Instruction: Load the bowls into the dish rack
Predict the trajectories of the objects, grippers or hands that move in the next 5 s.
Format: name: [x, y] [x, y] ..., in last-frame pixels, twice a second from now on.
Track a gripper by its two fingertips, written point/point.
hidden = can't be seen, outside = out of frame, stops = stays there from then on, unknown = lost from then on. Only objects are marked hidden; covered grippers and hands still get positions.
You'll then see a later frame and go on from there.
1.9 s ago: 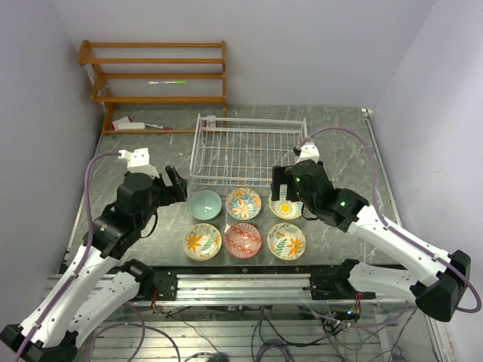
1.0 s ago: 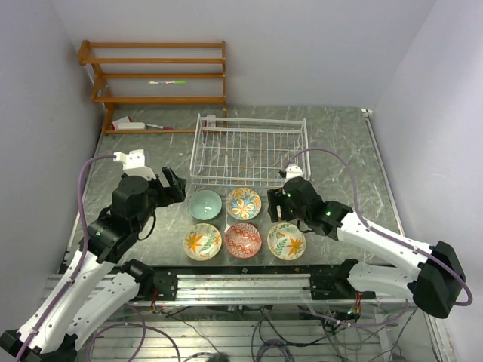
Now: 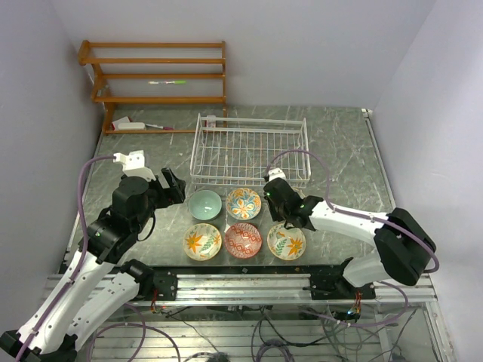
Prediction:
yellow sun-patterned bowl: [288, 204] hidden hidden [231, 143] [207, 126] [207, 135] [211, 135] [217, 136] [219, 137] [221, 139] [224, 141]
robot's right gripper: [273, 210]/[278, 209] [274, 204]/[276, 203] [258, 188]/[259, 187] [227, 143]/[228, 142] [207, 121]/[208, 121] [209, 129]/[210, 130] [215, 129]/[217, 130] [218, 132]/[224, 139] [220, 132]/[230, 141] [221, 138]/[234, 147] [224, 138]/[239, 147]

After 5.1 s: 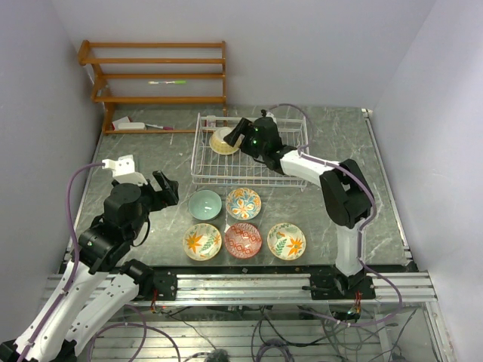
yellow sun-patterned bowl: [224, 141] [225, 141] [220, 141] [214, 140] stops
orange flower and green leaf bowl: [286, 241] [286, 241] [286, 241] [286, 241] [286, 241] [286, 241] [286, 241] [287, 241] [275, 220] [253, 158] [239, 145]
robot's right gripper: [225, 138]/[241, 146] [226, 136]/[245, 141] [219, 141]/[236, 142] [217, 147]/[233, 147] [237, 133]/[259, 132] [257, 211]/[283, 206] [268, 253]/[288, 246] [276, 247]/[278, 246] [260, 223]/[262, 222] [251, 155]/[253, 154] [240, 141]/[240, 141]

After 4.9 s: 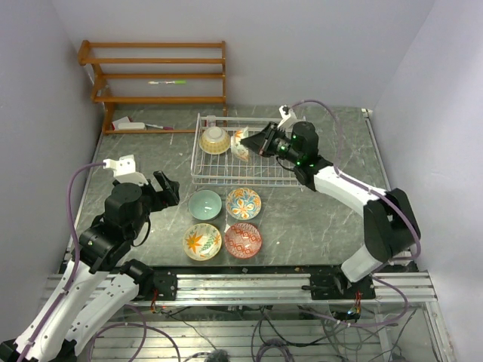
orange flower and green leaf bowl: [241, 144] [233, 148] [236, 148] [240, 149] [245, 150] [256, 153] [267, 157] [267, 158] [264, 149] [249, 142] [247, 142]
robot's right gripper: [242, 141]/[243, 141] [235, 143]/[236, 144] [240, 143]/[240, 144] [245, 142]/[248, 146] [256, 142]/[261, 146] [261, 141]/[268, 145] [255, 154]/[268, 155] [262, 153]/[279, 153] [260, 152]/[275, 152] [247, 151]/[260, 149] [245, 150]/[260, 148]

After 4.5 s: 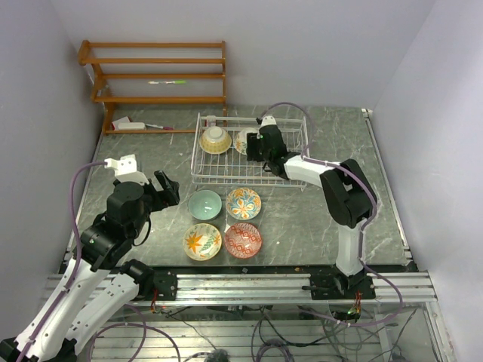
blue and orange patterned bowl: [243, 204] [243, 204] [243, 204] [243, 204] [243, 204] [246, 202] hidden hidden [234, 148] [231, 157] [234, 158]
robot's right gripper: [247, 151]/[260, 149] [245, 150]/[260, 148] [242, 140]/[263, 135] [231, 206]/[247, 196] [230, 219]/[243, 209] [231, 211]/[234, 209] [228, 202]/[230, 201] [224, 174]/[226, 173] [232, 143]/[233, 143] [232, 149]/[232, 150] [236, 149]/[237, 150]

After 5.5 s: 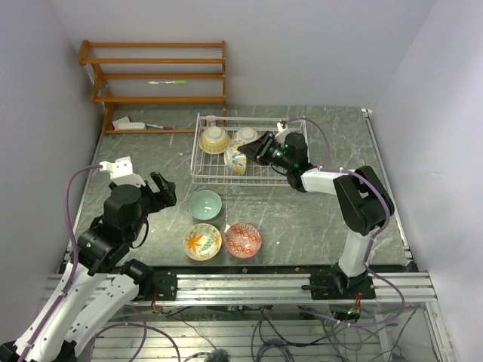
blue and orange patterned bowl: [236, 159] [239, 161] [245, 167] [250, 169] [255, 169] [257, 170] [257, 170] [258, 168] [268, 163] stops
robot's right gripper: [240, 149]/[242, 152] [247, 149]/[250, 153] [253, 154]/[260, 159] [257, 155]/[270, 161] [259, 144]/[277, 146] [253, 165]/[276, 161] [253, 167]/[274, 163] [253, 162]/[268, 159] [267, 153]/[278, 152] [269, 144]/[295, 143] [262, 149]/[286, 146]

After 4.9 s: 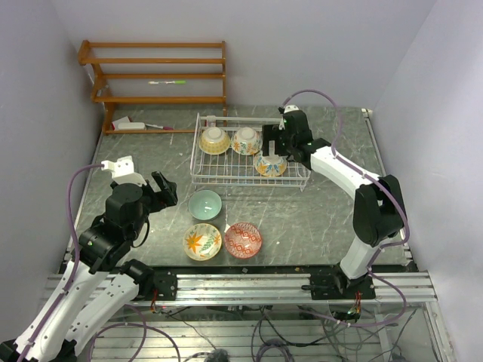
blue and orange patterned bowl: [270, 162] [270, 162] [269, 163] [276, 156] [283, 148] [285, 146] stops
robot's right gripper: [262, 148]/[287, 146] [262, 153]/[281, 151] [263, 155]/[280, 153] [269, 151]/[283, 150] [275, 139]/[289, 139] [274, 136]/[294, 135] [266, 131]/[292, 129] [230, 200]/[249, 188] [232, 249]/[243, 236] [230, 259]/[238, 248] [234, 253]/[235, 251]

